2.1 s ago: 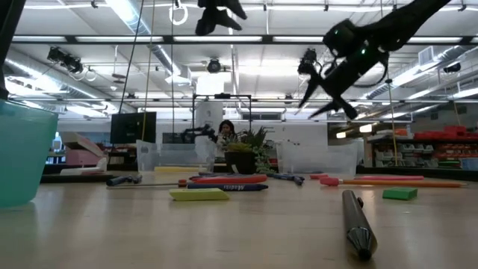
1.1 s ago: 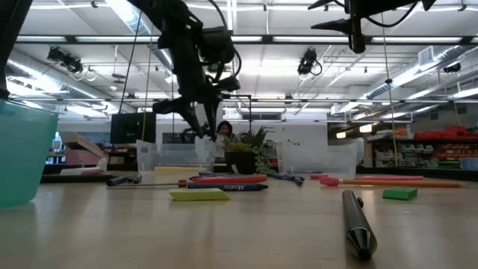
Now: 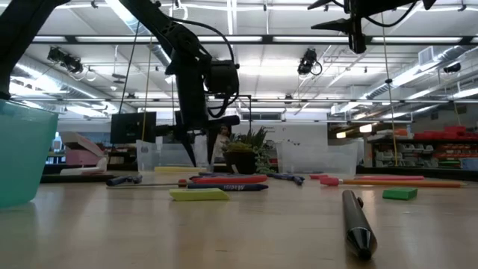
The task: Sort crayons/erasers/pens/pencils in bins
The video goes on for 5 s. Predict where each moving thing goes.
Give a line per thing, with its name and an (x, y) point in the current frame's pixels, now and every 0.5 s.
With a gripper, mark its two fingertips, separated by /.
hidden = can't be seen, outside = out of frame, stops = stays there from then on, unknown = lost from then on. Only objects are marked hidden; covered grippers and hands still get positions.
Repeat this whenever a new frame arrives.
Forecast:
blue crayon: (214, 174) (214, 174) (214, 174) (214, 174) (226, 150) (297, 167) (294, 172) stops
robot's left gripper: (196, 167)/(209, 164) (202, 177)/(215, 174) (198, 177)/(206, 176) (199, 177)/(202, 177) (227, 144)/(228, 143) (264, 74)/(265, 73) (259, 58)/(261, 56) (233, 29)/(233, 28) (229, 26)/(230, 25) (231, 14)/(232, 11) (232, 10)/(232, 9)
robot's right gripper: (307, 11)/(310, 29) (307, 13)/(310, 31) (307, 15)/(311, 32) (307, 16)/(311, 34) (308, 19)/(312, 36) (303, 36)/(309, 52) (319, 71)/(323, 86) (287, 107)/(285, 115) (276, 146)/(275, 149) (281, 167)/(279, 168) (282, 176)/(278, 176)

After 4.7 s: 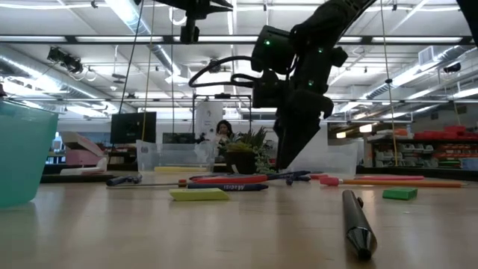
blue crayon: (278, 177) (279, 177) (279, 177) (290, 162) (303, 144) (312, 134) hidden hidden hidden hidden hidden
robot's left gripper: (232, 11)/(232, 9) (232, 11)/(232, 9) (232, 11)/(232, 9) (232, 11)/(232, 9) (232, 11)/(232, 10) (232, 12)/(232, 11) (230, 18)/(232, 13) (170, 74)/(180, 66) (114, 103)/(128, 94) (78, 132)/(83, 126) (85, 156)/(83, 153)
robot's right gripper: (281, 167)/(278, 168) (278, 179)/(276, 179) (278, 179)/(276, 179) (272, 143)/(272, 144) (295, 120)/(297, 120) (309, 138)/(310, 138) (308, 135)/(313, 136) (299, 83)/(306, 90) (296, 58)/(301, 68) (300, 44)/(303, 57) (302, 36)/(304, 50)

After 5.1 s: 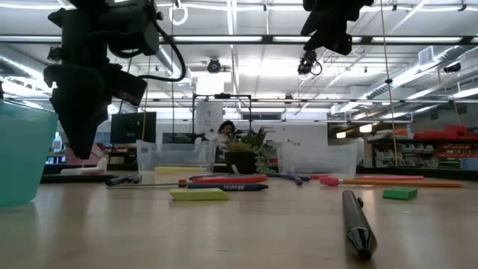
robot's left gripper: (86, 158)/(83, 156) (102, 158)/(99, 157) (90, 177)/(90, 180) (91, 182)/(91, 186) (91, 183)/(91, 183) (105, 155)/(106, 155) (131, 104)/(132, 104) (131, 123)/(135, 120) (116, 150)/(120, 149) (105, 153)/(108, 152) (87, 169)/(88, 171)
robot's right gripper: (302, 35)/(304, 49) (304, 29)/(307, 45) (313, 8)/(314, 26) (315, 5)/(315, 23) (303, 18)/(305, 33) (291, 24)/(295, 37) (291, 16)/(294, 31) (295, 14)/(297, 30) (299, 19)/(300, 34) (301, 24)/(303, 39) (301, 29)/(303, 43)

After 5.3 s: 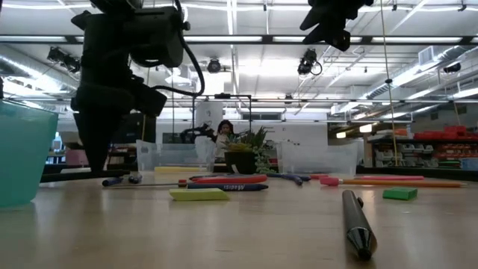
black pen: (82, 176) (82, 176) (82, 176) (88, 163) (92, 64) (124, 32) (158, 68) (171, 117) (180, 128) hidden hidden
dark blue crayon: (113, 182) (114, 182) (119, 182) (121, 182) stops
robot's left gripper: (99, 170)/(101, 173) (97, 184)/(100, 187) (104, 185)/(105, 186) (108, 162)/(110, 162) (129, 72)/(132, 70) (151, 32)/(155, 30) (179, 71)/(180, 70) (185, 119)/(186, 119) (192, 127)/(193, 128) (186, 123)/(191, 123) (171, 84)/(175, 78)
robot's right gripper: (301, 30)/(303, 43) (300, 30)/(303, 43) (300, 32)/(302, 45) (294, 21)/(298, 37) outside/(308, 10) outside outside/(309, 6) (294, 40)/(302, 48) (295, 45)/(304, 53) (293, 43)/(301, 52) (293, 25)/(299, 40)

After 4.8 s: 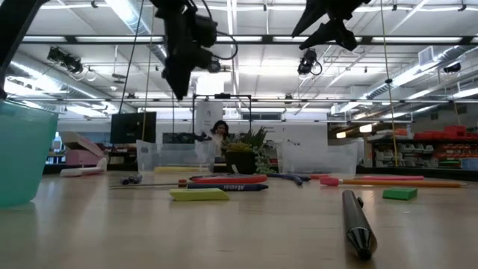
robot's left gripper: (179, 99)/(184, 95) (135, 71)/(140, 63) (27, 69)/(30, 59) outside outside outside outside outside outside outside outside
robot's right gripper: (291, 37)/(299, 49) (299, 8)/(303, 25) outside/(310, 9) outside/(310, 9) outside/(309, 8) outside/(308, 11) outside/(306, 15) stops

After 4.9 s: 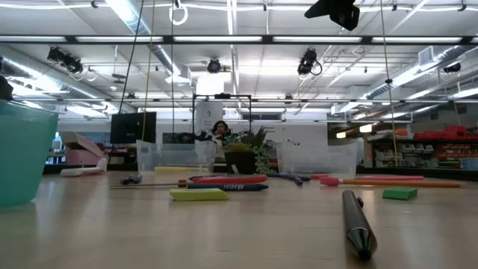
dark blue crayon: (124, 181) (124, 181) (124, 181) (124, 181) (127, 180) (130, 179) stops
black click pen: hidden hidden hidden (60, 171) (86, 175) (113, 178) (140, 182) stops
robot's left gripper: outside outside outside (80, 123)/(80, 123) (165, 81)/(166, 78) (179, 120)/(184, 112) (172, 148)/(178, 140) (166, 167)/(170, 163) (170, 172)/(172, 171) (164, 174)/(168, 172) (162, 184)/(166, 184)
robot's right gripper: outside/(305, 17) (311, 5)/(310, 21) (311, 1)/(315, 20) (302, 12)/(312, 29) (301, 15)/(310, 30) (299, 31)/(304, 41) (305, 40)/(309, 49) (308, 46)/(313, 54) (313, 51)/(321, 60) stops

